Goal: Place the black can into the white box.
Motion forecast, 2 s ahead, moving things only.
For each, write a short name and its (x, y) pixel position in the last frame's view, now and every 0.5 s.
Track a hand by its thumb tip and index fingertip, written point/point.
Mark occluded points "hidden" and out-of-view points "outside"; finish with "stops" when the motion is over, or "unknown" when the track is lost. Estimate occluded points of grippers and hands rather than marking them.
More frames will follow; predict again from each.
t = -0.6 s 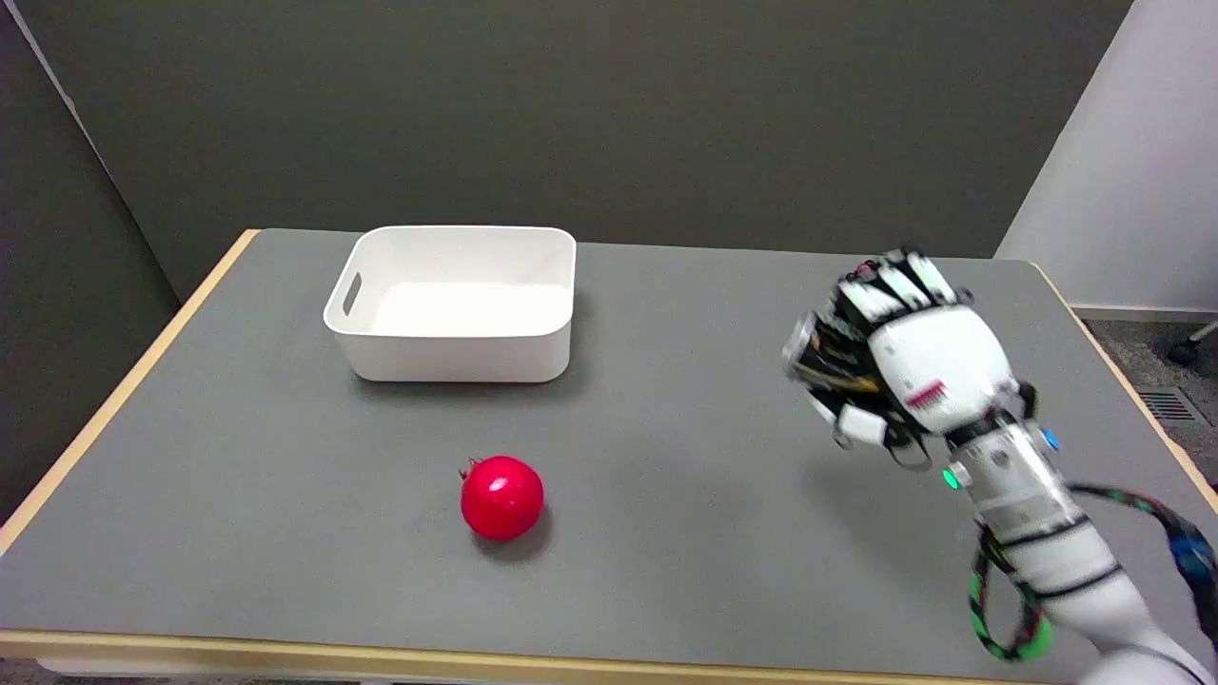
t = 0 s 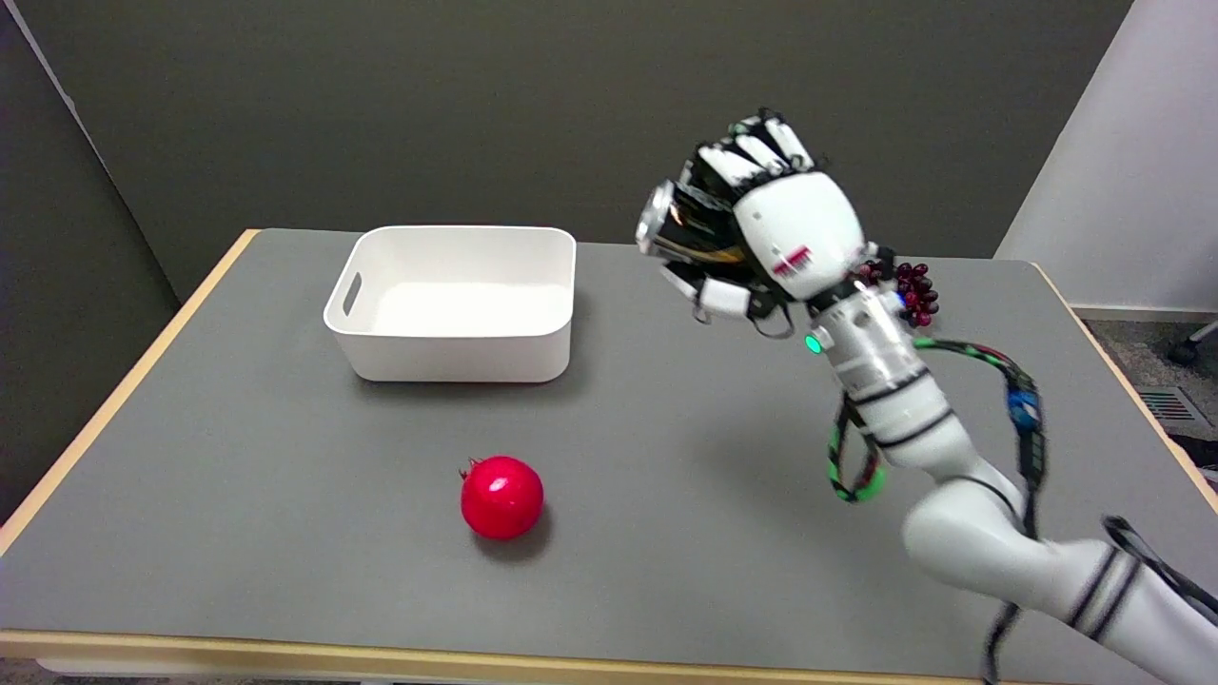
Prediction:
black can: (708, 232) (614, 223) (525, 242) (464, 244) (491, 287)
white five-fingered robot hand: (666, 270)/(685, 185) (581, 263)/(592, 184) (500, 280)/(502, 215) (451, 276)/(447, 209) (432, 263)/(459, 181)

